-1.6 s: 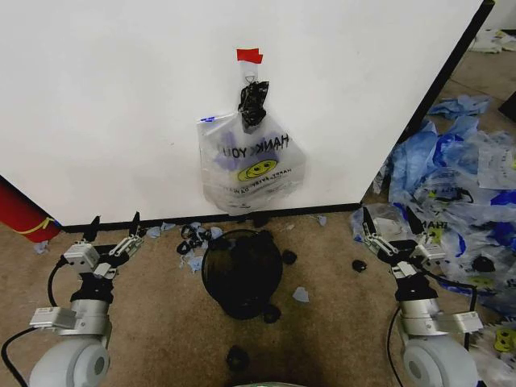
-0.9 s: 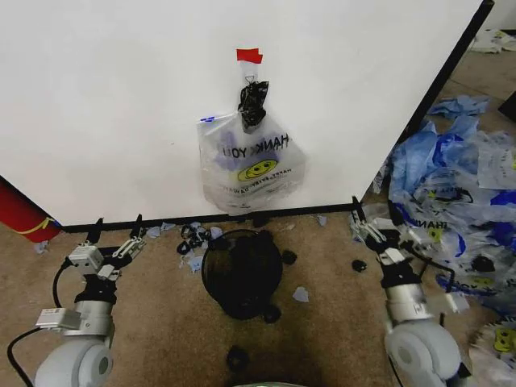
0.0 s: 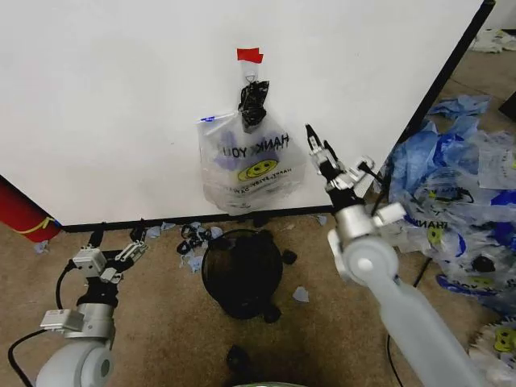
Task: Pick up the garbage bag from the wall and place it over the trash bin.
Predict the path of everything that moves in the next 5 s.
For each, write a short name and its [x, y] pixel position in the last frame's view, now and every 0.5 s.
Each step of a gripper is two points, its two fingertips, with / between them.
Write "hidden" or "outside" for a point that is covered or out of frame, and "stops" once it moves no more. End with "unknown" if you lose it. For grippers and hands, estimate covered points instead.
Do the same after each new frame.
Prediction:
clear garbage bag with blue handles: [252, 152] [252, 152] [252, 152] [252, 152] [252, 151] [252, 150] [251, 149] [249, 147] [255, 148] [258, 164] [268, 174]
robot's left gripper: [103, 223]/[140, 220] [97, 229]/[135, 225] [95, 231]/[133, 226] [94, 233]/[132, 227] [95, 234]/[133, 228] [95, 236]/[132, 230] [99, 235]/[136, 229] [99, 234]/[136, 228] [101, 231]/[137, 226] stops
robot's right gripper: [323, 138]/[310, 125] [288, 127]/[276, 112] [262, 127]/[249, 110] [256, 119]/[244, 104] [256, 112]/[252, 107] [255, 113]/[255, 113] [265, 126]/[265, 126] [267, 152]/[267, 152] [279, 179]/[279, 179] [284, 196]/[284, 196] [288, 205]/[288, 205]

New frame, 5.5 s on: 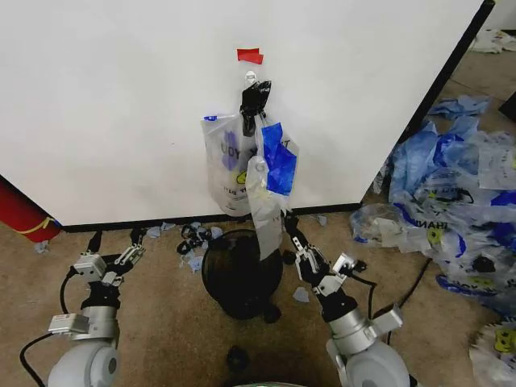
clear garbage bag with blue handles: [270, 181] [277, 186] [279, 190] [280, 196] [280, 202] [276, 200] [267, 191] [260, 187] stops
robot's left gripper: [100, 228]/[136, 223] [98, 229]/[134, 224] [95, 229]/[131, 224] [91, 229]/[128, 223] [90, 229]/[126, 223] [92, 229]/[128, 223] [103, 214]/[140, 209] [180, 203]/[209, 201] [211, 195]/[238, 197] [225, 189]/[250, 191] [233, 186]/[258, 189]
robot's right gripper: [291, 224]/[291, 224] [298, 241]/[297, 241] [300, 258]/[300, 258] [299, 283]/[298, 283] [302, 300]/[302, 300] [303, 302]/[303, 302] [286, 255]/[286, 255] [279, 251]/[279, 251] [273, 255]/[273, 255] [278, 255]/[278, 255] [282, 253]/[281, 253]

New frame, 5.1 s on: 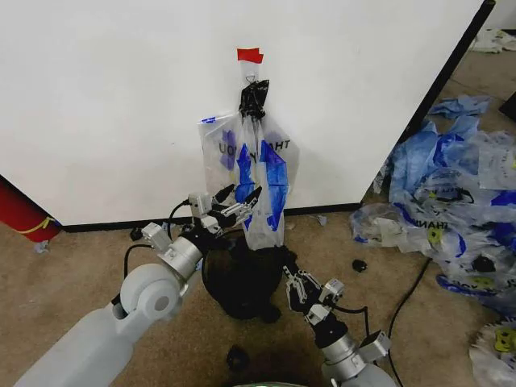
clear garbage bag with blue handles: [262, 186] [264, 186] [264, 186] [261, 186] [244, 188] [236, 185] [230, 184] [229, 185] [226, 185] [224, 184] [222, 183]
robot's left gripper: [234, 186]/[259, 188] [245, 183]/[262, 185] [253, 185]/[255, 186] [246, 184]/[246, 184] [218, 182]/[218, 182] [210, 188]/[210, 188] [208, 187]/[208, 187] [203, 188]/[204, 188] [199, 188]/[199, 187] stops
robot's right gripper: [281, 253]/[281, 253] [282, 253]/[282, 253] [282, 253]/[282, 253] [282, 253]/[282, 253] [280, 252]/[280, 252] [288, 244]/[280, 248] [313, 215]/[293, 219] [282, 195]/[264, 197] [263, 188]/[249, 189] [247, 189]/[239, 189] [239, 192]/[239, 192]

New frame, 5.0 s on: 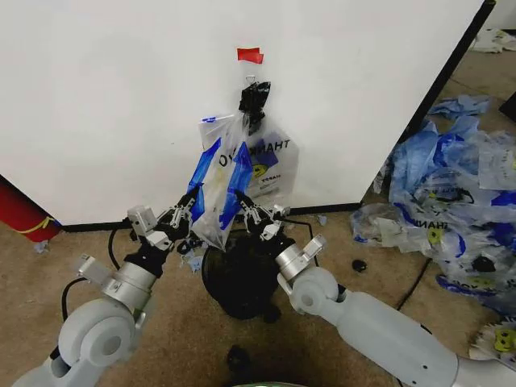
clear garbage bag with blue handles: [222, 183] [230, 186] [238, 189] [238, 207] [238, 214] [239, 218] [239, 222] [235, 227] [222, 230] [217, 231] [224, 237]
robot's left gripper: [196, 188]/[196, 188] [195, 185]/[195, 185] [187, 181]/[187, 181] [189, 193]/[189, 193] [184, 198]/[184, 198] [182, 195]/[183, 195] [188, 206]/[189, 206] [188, 213]/[189, 213] stops
robot's right gripper: [239, 192]/[239, 192] [259, 187]/[259, 187] [291, 188]/[291, 188] [295, 209]/[295, 209] [294, 211]/[294, 211] [294, 203]/[294, 204] [294, 210]/[294, 210] [289, 213]/[289, 213] [249, 222]/[249, 222] [233, 218]/[233, 218] [259, 226]/[259, 226]

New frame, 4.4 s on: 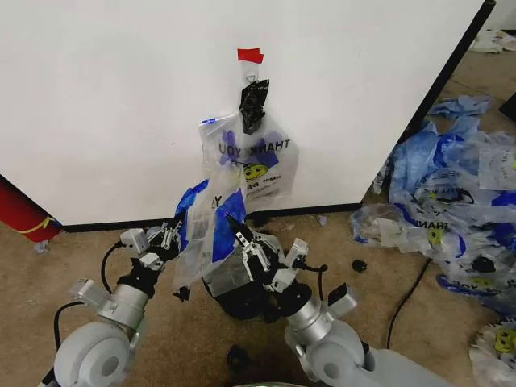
clear garbage bag with blue handles: [216, 230] [223, 236] [230, 242] [237, 248] [241, 251] [245, 253] [247, 257] [248, 261] [249, 263] [249, 270] [250, 276]
robot's left gripper: [183, 211]/[183, 211] [184, 213]/[184, 213] [192, 220]/[192, 220] [195, 230]/[195, 230] [195, 238]/[195, 238] [190, 244]/[190, 244] [187, 246]/[187, 246] [183, 257]/[183, 257] [185, 263]/[185, 263] [182, 273]/[182, 273] [180, 276]/[180, 276]
robot's right gripper: [233, 218]/[233, 219] [253, 225]/[253, 225] [285, 234]/[284, 234] [283, 246]/[283, 246] [299, 250]/[299, 250] [313, 260]/[313, 260] [315, 261]/[315, 261] [323, 268]/[323, 268] [319, 272]/[319, 272] [323, 282]/[323, 282] [327, 284]/[327, 284]

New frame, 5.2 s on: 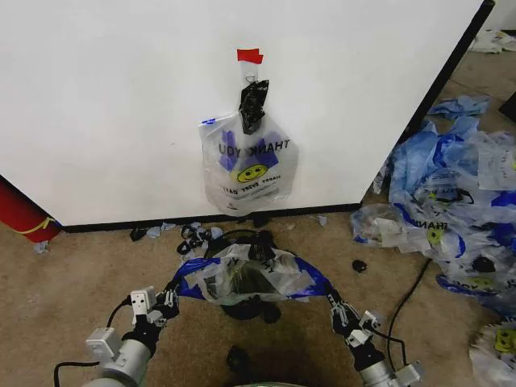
robot's left gripper: [180, 275]/[180, 275] [178, 278]/[179, 278] [178, 276]/[178, 276] [182, 267]/[182, 267] [180, 267]/[180, 267] [181, 268]/[181, 268] [180, 265]/[181, 265] [182, 265]/[182, 265] [178, 259]/[178, 259] [179, 261]/[179, 261] [179, 271]/[179, 271]
robot's right gripper: [327, 283]/[327, 283] [328, 280]/[328, 280] [327, 278]/[327, 278] [322, 267]/[322, 267] [326, 268]/[326, 268] [326, 269]/[326, 269] [326, 269]/[326, 269] [328, 270]/[328, 270] [332, 268]/[332, 268] [337, 276]/[337, 276] [339, 291]/[339, 291]

